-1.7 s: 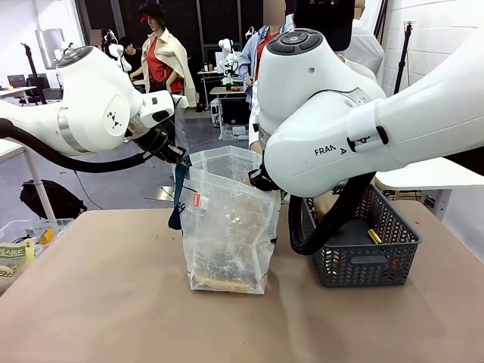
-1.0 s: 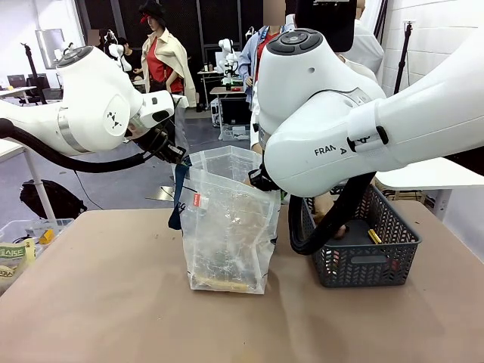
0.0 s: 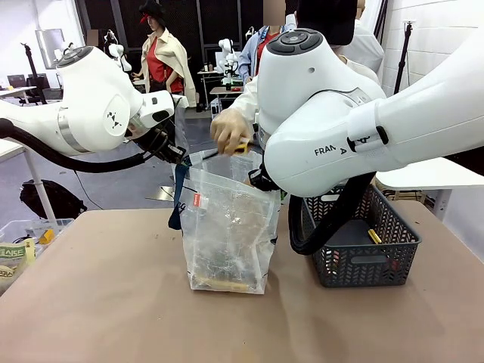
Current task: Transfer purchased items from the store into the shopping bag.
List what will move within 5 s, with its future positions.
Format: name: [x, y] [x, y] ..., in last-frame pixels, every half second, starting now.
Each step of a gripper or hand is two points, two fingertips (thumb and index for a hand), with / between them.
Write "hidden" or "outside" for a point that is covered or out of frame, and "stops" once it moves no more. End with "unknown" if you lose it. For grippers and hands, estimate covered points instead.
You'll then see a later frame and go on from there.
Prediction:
yellow utility knife: [377, 241] [377, 241] [377, 241] [376, 242] hidden hidden [344, 237] hidden [324, 213] [324, 211] [324, 206]
red-handled screwdriver: [378, 265] [378, 265] [378, 265] [378, 265] [377, 264] [375, 262] [369, 260] [354, 249] [342, 229] [339, 224] [340, 216]
hand (person's right) on the left: [240, 144]/[229, 154] [312, 188]/[305, 198] [371, 225]/[367, 236] [378, 231]/[374, 244] [377, 239]/[373, 252] [376, 247]/[373, 260] [360, 240]/[354, 251] [361, 241]/[353, 250] [345, 231]/[338, 244] [341, 227]/[334, 242] [344, 222]/[338, 239]

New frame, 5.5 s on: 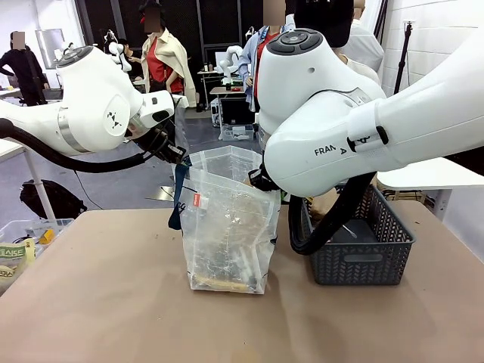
translucent shopping bag with navy handles: [228, 221] [228, 221] [228, 221] [228, 221] [228, 221] [228, 221] [226, 223] [224, 228] [222, 232] [218, 235] [213, 236]
dark gray perforated basket: [356, 234] [356, 234] [356, 234] [356, 234] [356, 234] [345, 226] [337, 210] [347, 198] [356, 174] [374, 155] [402, 146]
hand (person's right) on the left: [337, 216]/[327, 228] [320, 184]/[312, 192] [292, 167]/[280, 177] [263, 150]/[247, 162] [275, 179]/[265, 188] [292, 202]/[288, 214] [292, 193]/[290, 210] [300, 186]/[299, 199] [315, 166]/[319, 177] [344, 152]/[352, 162] [382, 149]/[391, 156]
robot's left gripper: [183, 169]/[182, 168] [183, 169]/[182, 168] [183, 169]/[182, 168] [183, 169]/[182, 168] [183, 168]/[182, 168] [183, 168]/[182, 168] [191, 169]/[191, 169] [200, 175]/[200, 175] [207, 180]/[207, 180] [212, 178]/[211, 178] [216, 178]/[216, 178]
robot's right gripper: [278, 197]/[277, 197] [278, 197]/[277, 197] [278, 197]/[277, 197] [278, 197]/[277, 197] [278, 197]/[277, 197] [278, 197]/[277, 197] [266, 199]/[265, 199] [249, 211]/[248, 211] [239, 211]/[238, 211] [224, 212]/[223, 212] [209, 211]/[209, 211]

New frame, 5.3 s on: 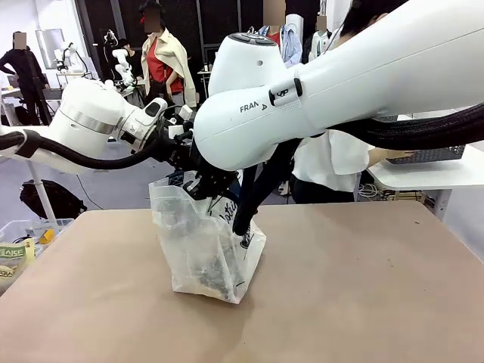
dark gray perforated basket: [418, 141] [426, 145] [431, 147] stops
dark gray perforated basket: [371, 112] [371, 112] [371, 112] [371, 112] [371, 112] [371, 112] [371, 112] hidden hidden hidden [398, 112]
hand (person's right) on the left: [404, 147]/[414, 153] [412, 146]/[426, 152] [408, 147]/[429, 153] [404, 147]/[426, 155] stops
hand (person's left) on the right: outside outside [384, 146]/[393, 149] [384, 146]/[393, 149] [384, 146]/[393, 149] [384, 147]/[393, 150] [384, 147]/[393, 150] outside outside outside [385, 100]/[389, 108]
robot's left gripper: [218, 179]/[218, 179] [220, 182]/[220, 183] [224, 175]/[219, 185] [225, 170]/[219, 186] [225, 169]/[219, 186] [227, 172]/[221, 185] [226, 178]/[224, 182] stops
robot's right gripper: [203, 209]/[203, 209] [201, 211]/[200, 211] [200, 209]/[200, 209] [197, 209]/[197, 210] [196, 210]/[196, 210] [196, 210]/[195, 210] [196, 210]/[195, 210] [196, 210]/[195, 210] [198, 208]/[192, 211] [207, 193]/[184, 204] [249, 140]/[214, 152]

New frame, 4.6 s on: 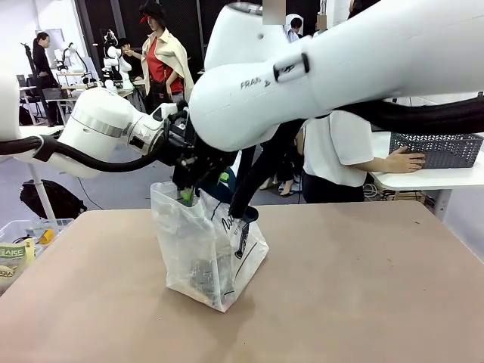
translucent shopping bag with navy handles: [209, 237] [209, 236] [210, 235] [209, 234] [208, 230] [178, 197] [138, 185] [87, 195] [65, 204] [65, 212] [65, 219]
dark gray perforated basket: hidden [402, 116] [413, 132] stops
hand (person's left) on the right: outside [385, 102]/[388, 110] [390, 114]/[395, 121] [396, 118]/[403, 123] [391, 117]/[396, 116] [380, 138]/[385, 136] [375, 149]/[380, 147] [375, 149]/[380, 147] [376, 149]/[381, 147] stops
robot's left gripper: [227, 180]/[226, 181] [226, 180]/[226, 181] [226, 181]/[225, 182] [230, 183]/[229, 184] [224, 181]/[223, 181] [181, 142]/[180, 143] [127, 131]/[126, 131] [72, 139]/[71, 139] [53, 159]/[51, 159] [60, 147]/[47, 149] [107, 113]/[82, 117]
robot's right gripper: [210, 185]/[185, 197] [271, 127]/[235, 137] [441, 98]/[397, 104] outside/[459, 139] outside/[459, 143] stops

